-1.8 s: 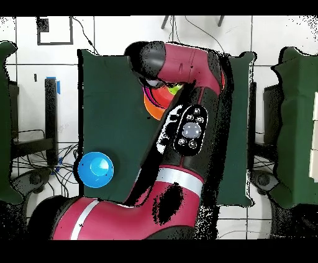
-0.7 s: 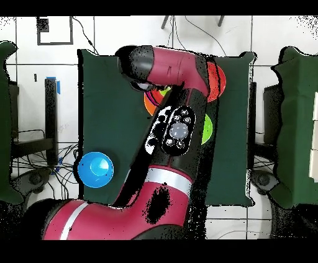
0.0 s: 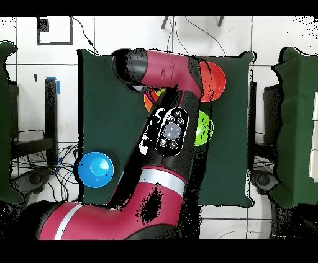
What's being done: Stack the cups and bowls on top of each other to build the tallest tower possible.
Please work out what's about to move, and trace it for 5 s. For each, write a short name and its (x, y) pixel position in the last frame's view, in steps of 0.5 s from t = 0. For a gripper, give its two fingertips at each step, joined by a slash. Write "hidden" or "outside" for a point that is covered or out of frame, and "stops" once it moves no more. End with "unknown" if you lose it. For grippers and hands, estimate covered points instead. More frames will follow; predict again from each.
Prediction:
gripper: (159, 78)/(159, 78) (160, 77)/(160, 77) (156, 76)/(164, 83) (156, 76)/(164, 83) (156, 76)/(164, 83) (156, 74)/(165, 80) (156, 71)/(165, 78) (157, 68)/(166, 76) (158, 69)/(167, 77) (144, 72)/(153, 80) (119, 81)/(126, 91)

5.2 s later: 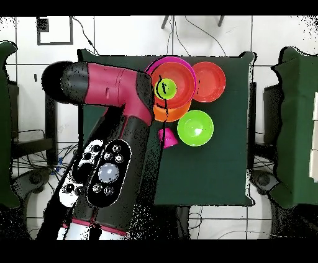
gripper: (117, 82)/(123, 92) (112, 86)/(112, 98) (122, 92)/(120, 103) (130, 101)/(128, 112) (133, 107)/(130, 118) (128, 110)/(126, 120) (128, 109)/(126, 120) (135, 111)/(133, 121) (128, 111)/(126, 122) (111, 106)/(109, 117) (95, 89)/(90, 100)

